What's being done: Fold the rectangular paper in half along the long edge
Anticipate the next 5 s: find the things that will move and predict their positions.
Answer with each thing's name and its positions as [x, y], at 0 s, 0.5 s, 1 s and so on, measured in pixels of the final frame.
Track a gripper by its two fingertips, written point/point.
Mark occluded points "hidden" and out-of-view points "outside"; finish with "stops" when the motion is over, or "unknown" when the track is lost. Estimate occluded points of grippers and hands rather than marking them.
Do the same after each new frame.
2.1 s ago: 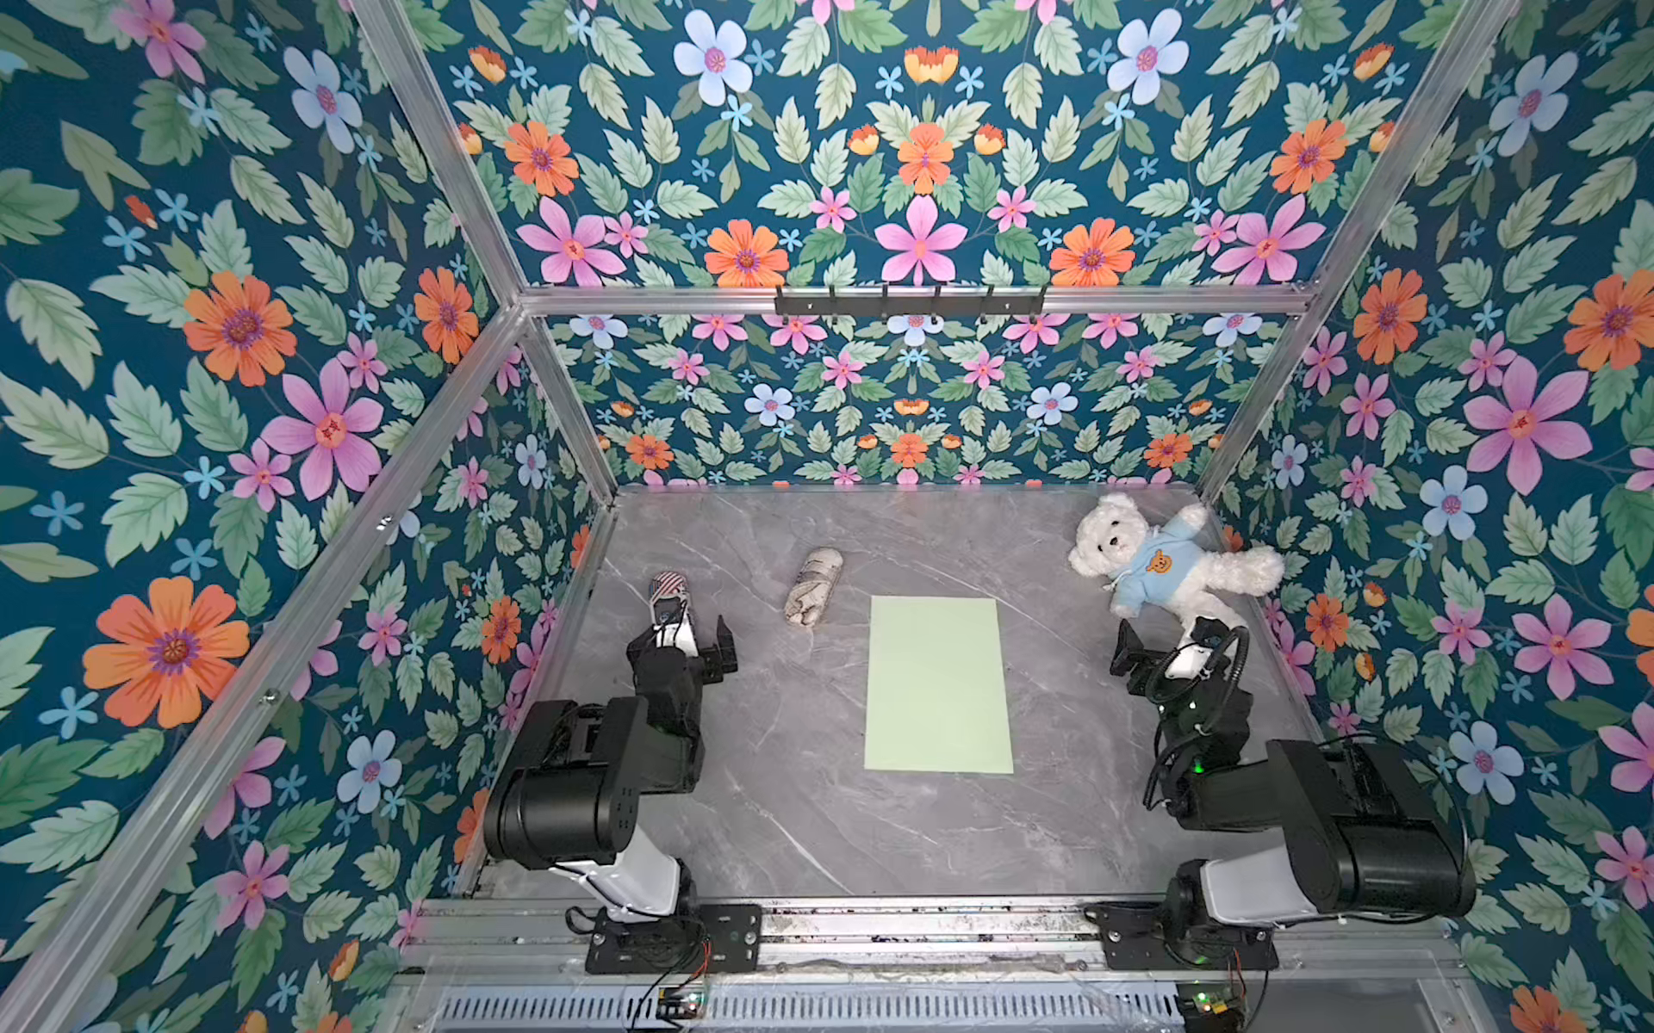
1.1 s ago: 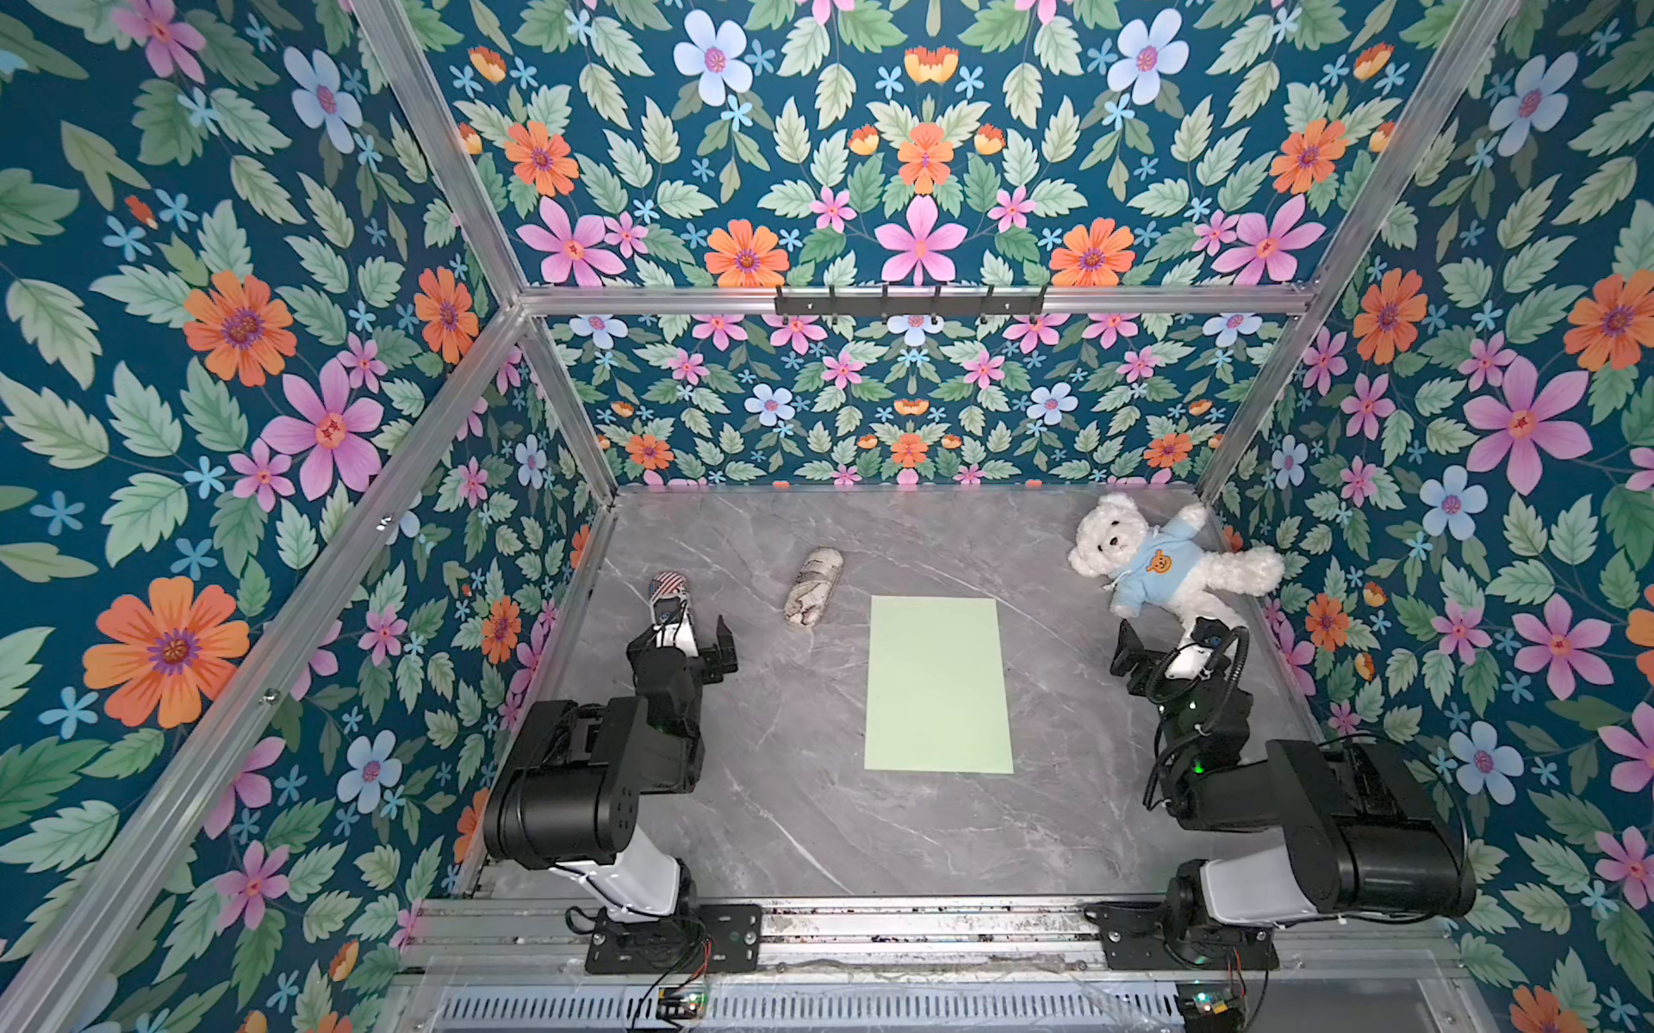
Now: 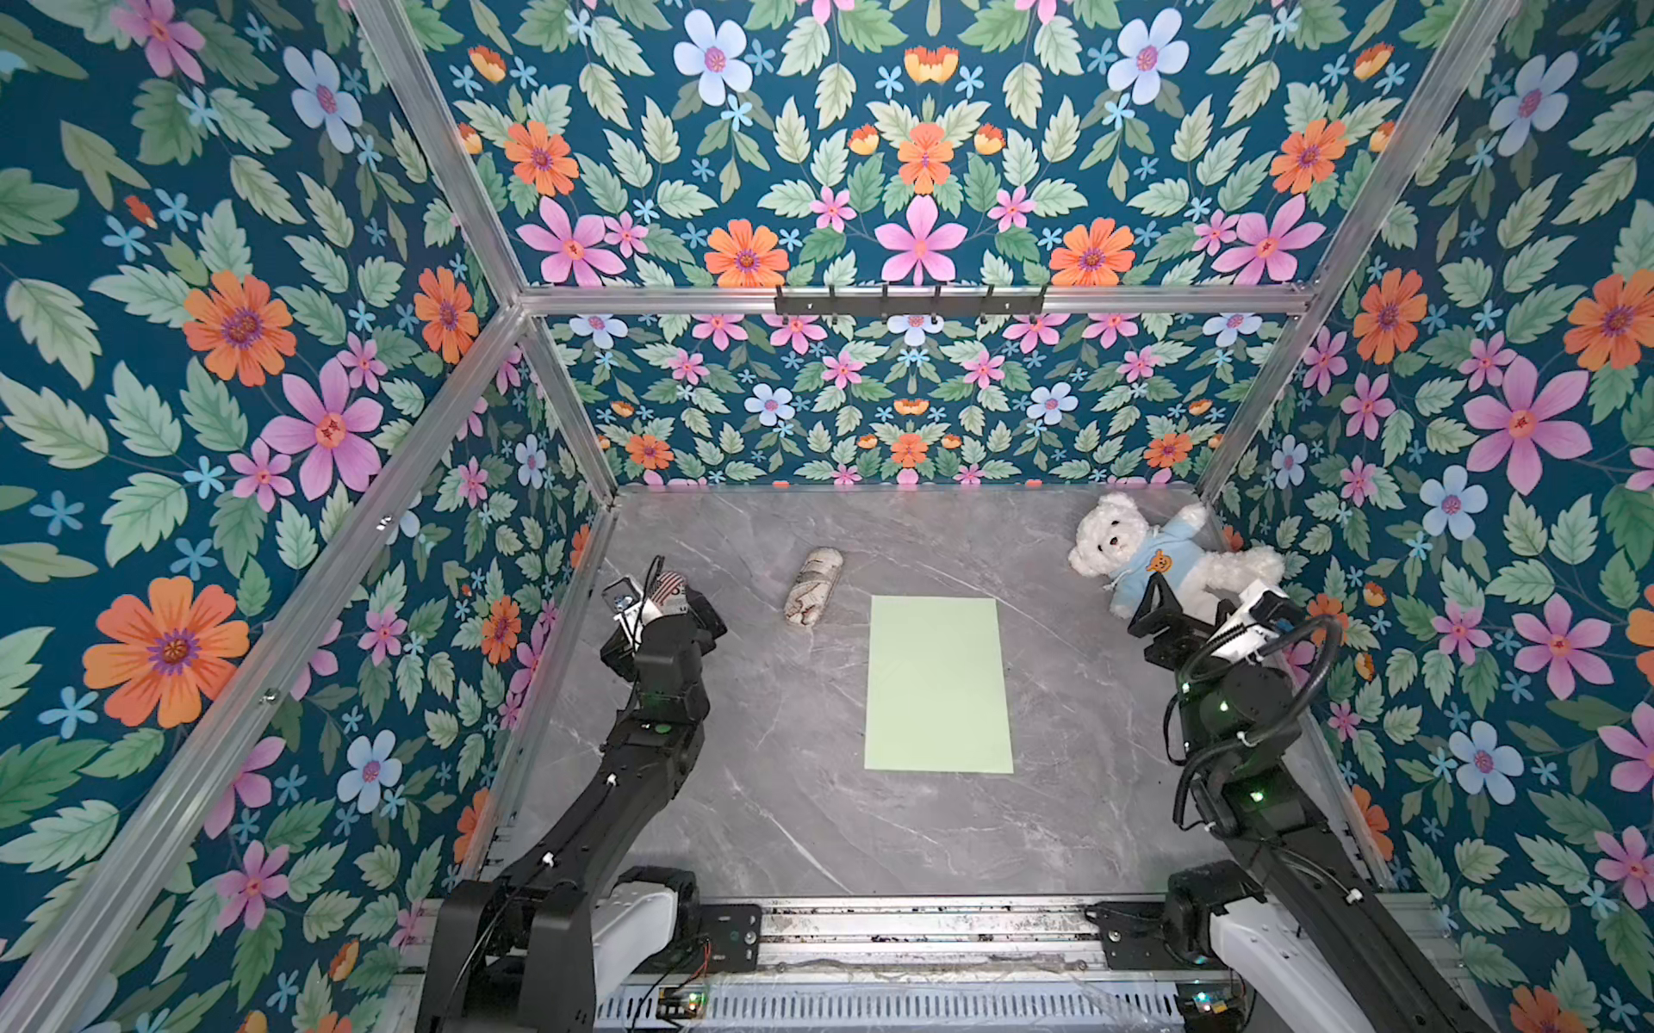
robot's left gripper: [629, 624]/[691, 590] [667, 590]/[725, 562] [710, 602]/[750, 583] [775, 597]/[784, 595] [798, 663]/[835, 653] [836, 666]/[868, 657] [855, 670]/[880, 663] [859, 671]/[884, 665] [858, 682]/[879, 676] stops
robot's right gripper: [1152, 577]/[1217, 602] [1115, 572]/[1175, 600] [1103, 593]/[1150, 613] [1108, 621]/[1111, 623] [1040, 665]/[1077, 680] [1018, 685]/[1054, 699] [1007, 676]/[1041, 689] [999, 673]/[1033, 685] [987, 669]/[1020, 681] [971, 664]/[1000, 674] [965, 664]/[994, 674]

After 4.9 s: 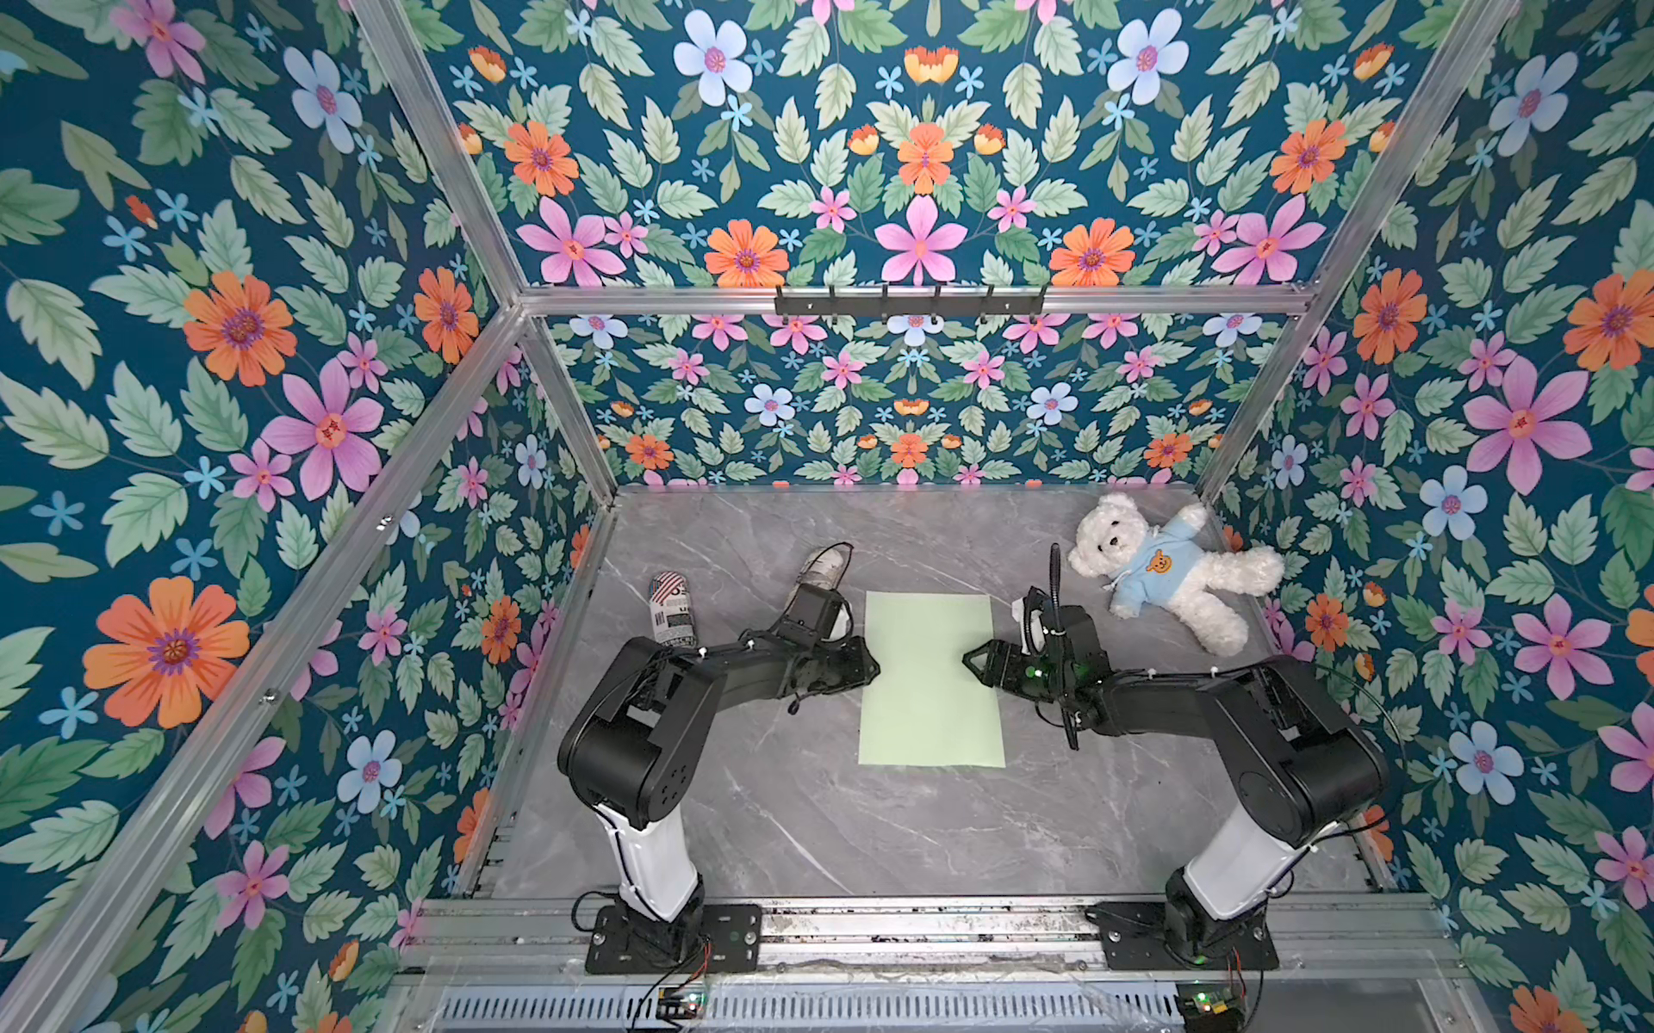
light green paper sheet: [930, 679] [928, 677] [928, 675] [929, 670] [931, 668] [933, 665] [934, 661] [939, 663] [942, 670] [952, 672] [959, 653]
robot's left gripper: [863, 685]/[877, 681] [864, 685]/[880, 680] [870, 683]/[885, 679] [878, 685]/[893, 681] [884, 686]/[899, 682] [889, 687]/[903, 684] [892, 687]/[907, 683] [895, 686]/[910, 683] [896, 686]/[911, 683] [890, 687]/[908, 684] [870, 662]/[891, 658]
robot's right gripper: [966, 664]/[995, 673] [963, 666]/[991, 675] [955, 667]/[985, 676] [951, 663]/[979, 674] [944, 656]/[976, 670] [933, 652]/[965, 666] [918, 645]/[952, 657] [926, 655]/[954, 663] [929, 670]/[949, 676] [939, 671]/[954, 678] [944, 652]/[949, 658]

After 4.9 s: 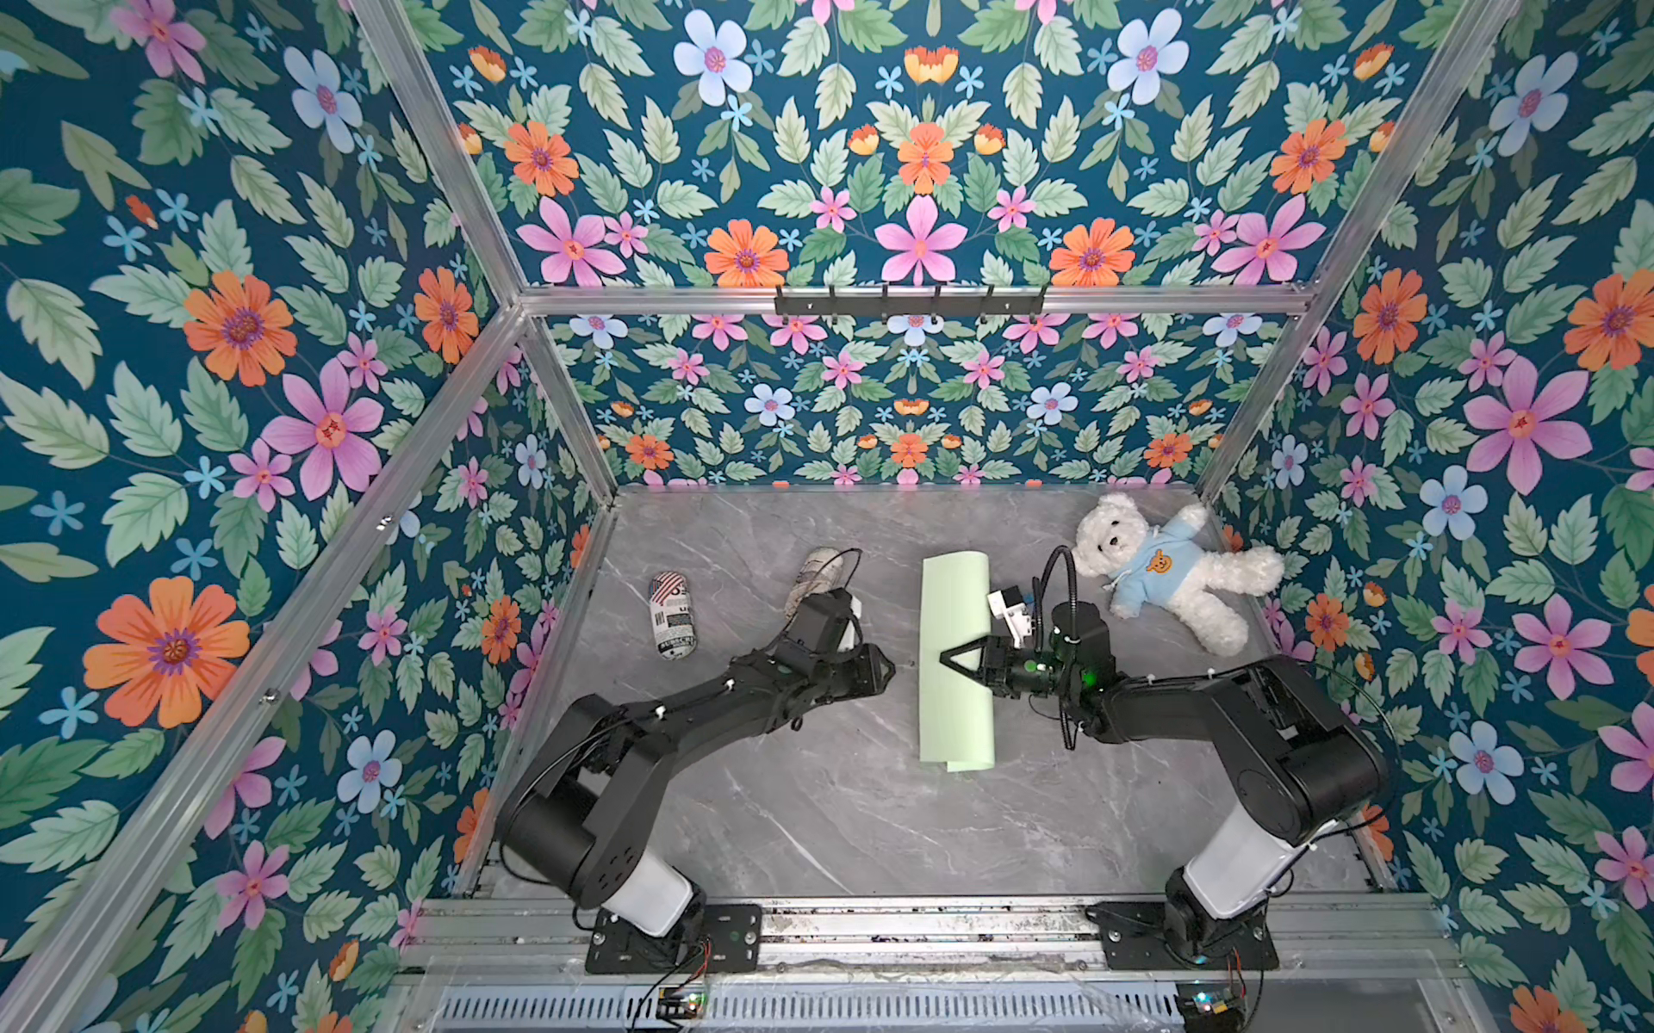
light green paper sheet: [956, 661] [980, 603] [988, 569] [988, 550] [989, 548] [994, 550] stops
robot's left gripper: [873, 675]/[895, 670] [877, 584]/[892, 581] [940, 551]/[946, 553] [968, 568]/[978, 571] stops
robot's right gripper: [942, 657]/[949, 663] [971, 604]/[963, 604] [994, 581]/[980, 580] [987, 554]/[975, 554] [986, 550]/[975, 551] [994, 548]/[985, 549] stops

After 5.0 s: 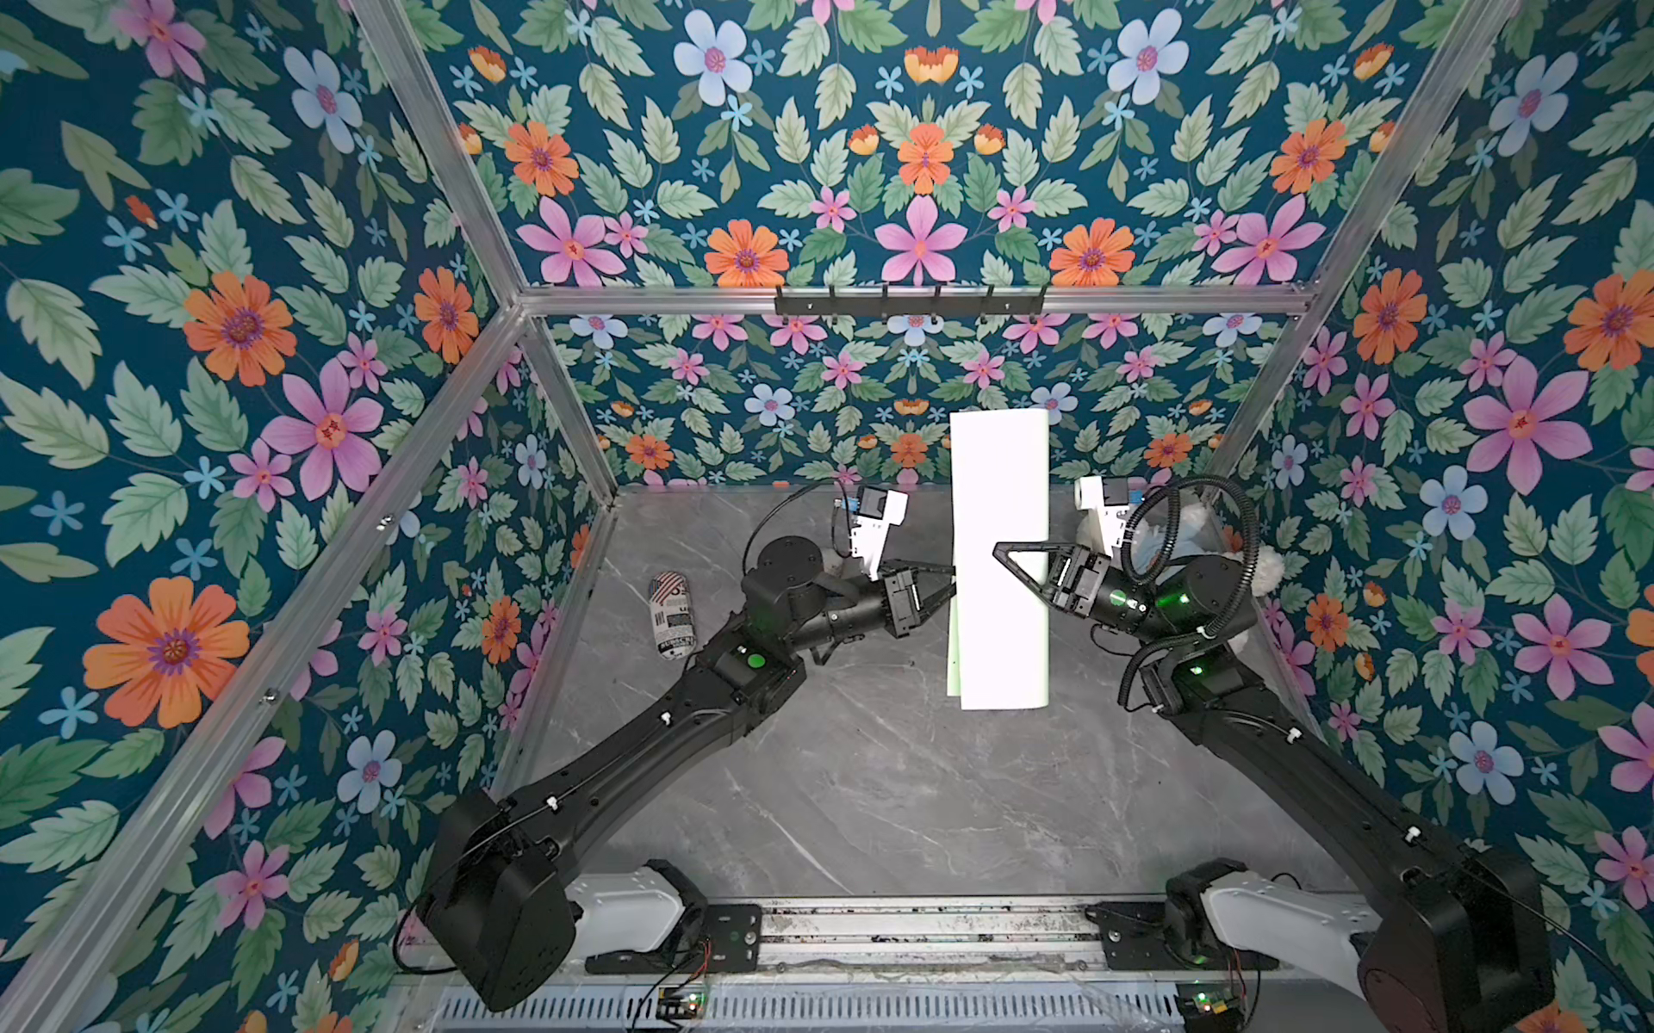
robot's left gripper: [971, 576]/[972, 576] [970, 579]/[971, 579] [971, 578]/[971, 578] [970, 579]/[970, 579] [970, 580]/[970, 580] [970, 580]/[970, 580] [970, 581]/[970, 581] [961, 572]/[971, 576] [949, 527]/[958, 532] [966, 526]/[972, 531] [977, 534]/[983, 539]

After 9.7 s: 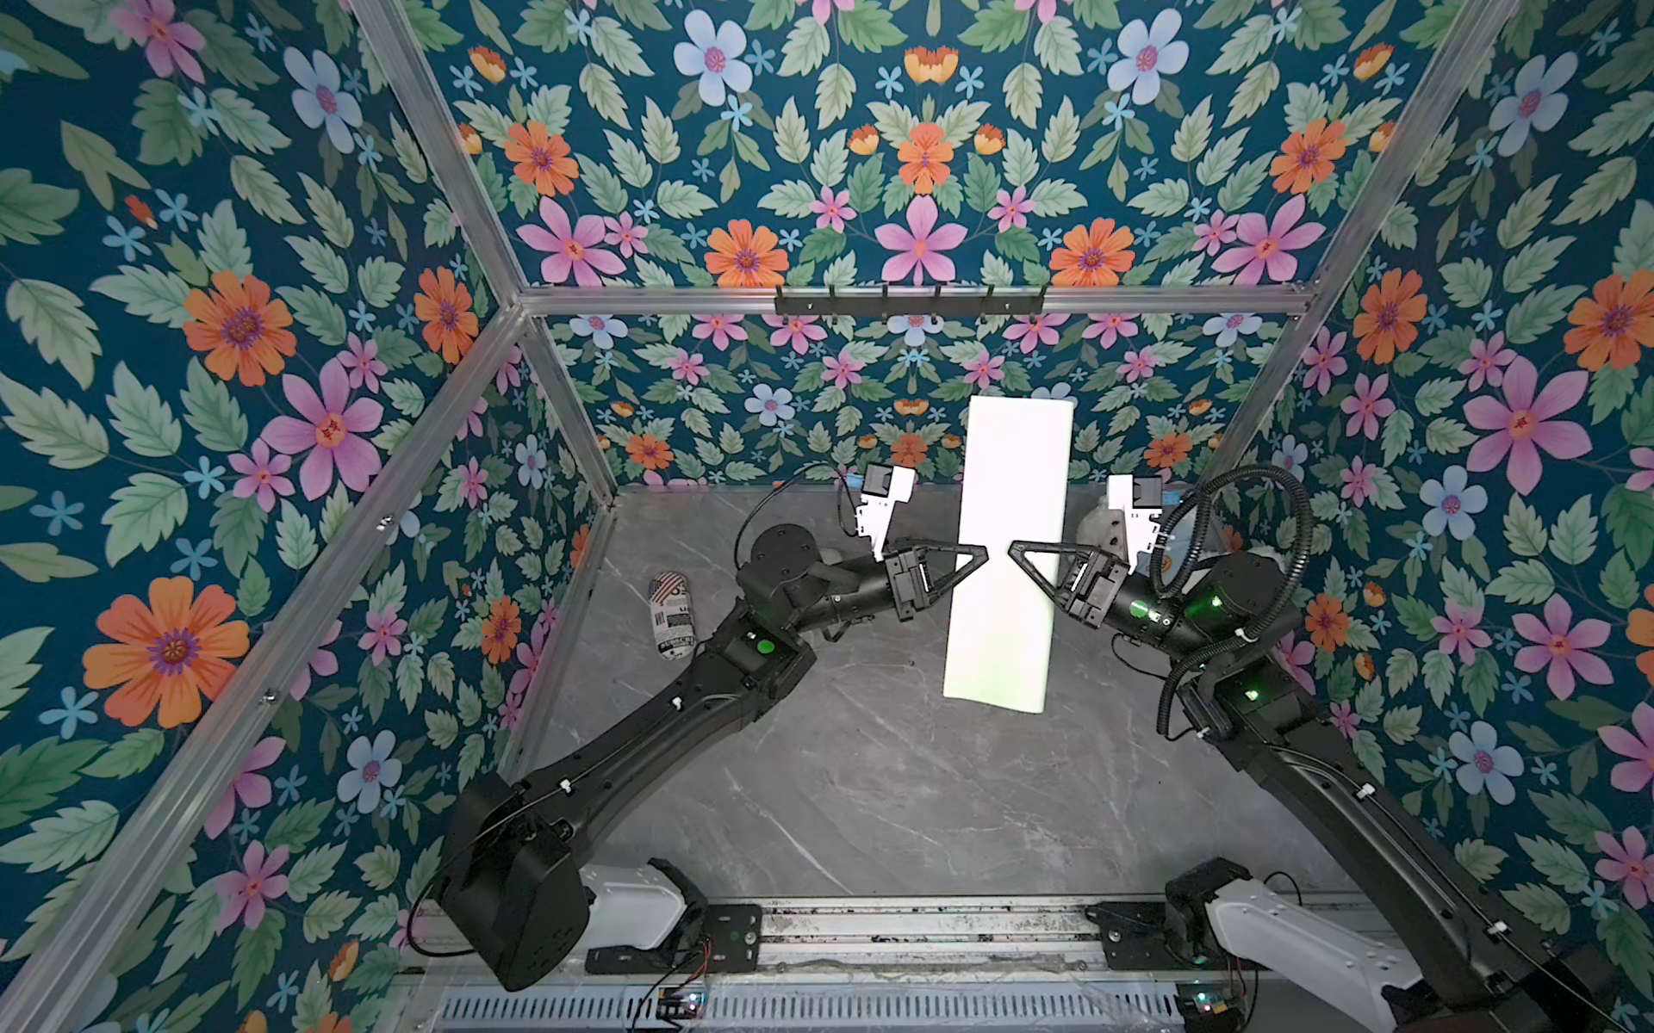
robot's right gripper: [1013, 545]/[1014, 544] [1013, 547]/[1015, 544] [1010, 553]/[1011, 550] [1017, 555]/[1018, 553] [1023, 558]/[1023, 558] [1031, 563]/[1031, 563] [1044, 557]/[1045, 556] [1038, 554]/[1042, 544] [1014, 565]/[1015, 558] [1032, 559]/[1034, 554] [1043, 539]/[1044, 538]

